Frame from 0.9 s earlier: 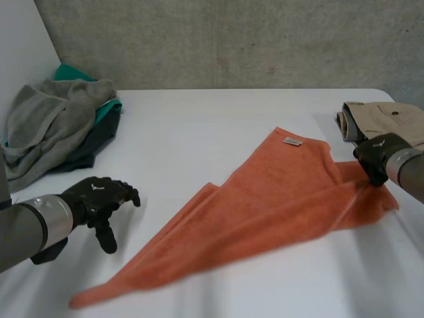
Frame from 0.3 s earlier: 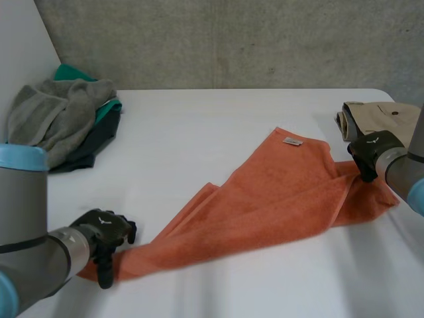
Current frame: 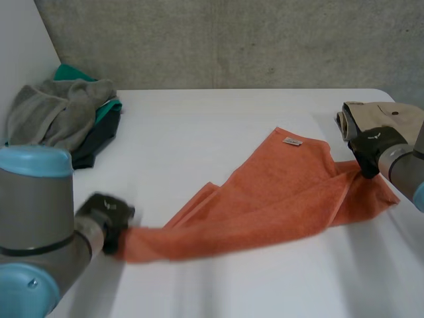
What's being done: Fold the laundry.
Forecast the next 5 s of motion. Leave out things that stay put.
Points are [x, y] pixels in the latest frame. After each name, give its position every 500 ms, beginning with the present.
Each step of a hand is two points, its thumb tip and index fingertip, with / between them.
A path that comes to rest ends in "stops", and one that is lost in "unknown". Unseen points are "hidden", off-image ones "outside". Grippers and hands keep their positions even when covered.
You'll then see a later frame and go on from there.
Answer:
orange towel: [272, 203] [233, 111] [212, 73] [202, 72] [193, 70] [215, 74] [229, 160] [229, 159] stops
left robot hand: [113, 251]/[125, 232] [93, 106]/[99, 86] outside outside outside [85, 48]/[91, 30] [113, 180]/[123, 164] [108, 197]/[121, 176] [103, 194]/[115, 176] [99, 191]/[109, 177] [97, 185]/[105, 174]
right robot hand: [368, 176]/[360, 166] [342, 142]/[331, 132] [330, 107]/[319, 96] [328, 72]/[319, 61] [325, 37]/[318, 25] [328, 76]/[319, 56] [314, 198]/[305, 170] [330, 202]/[319, 174] [340, 192]/[330, 169] [350, 183]/[342, 163] [358, 173]/[350, 157]

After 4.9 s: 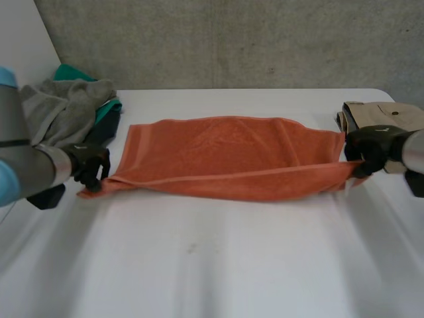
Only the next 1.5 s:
orange towel: [231, 159] [230, 150] [230, 140] [230, 133]
left robot hand: [95, 189]/[104, 178] [102, 170]/[109, 158] [108, 152]/[115, 138] [113, 137]/[119, 122]
right robot hand: [358, 175]/[350, 159] [360, 166]/[350, 150] [362, 158]/[350, 141] [363, 151]/[350, 134]

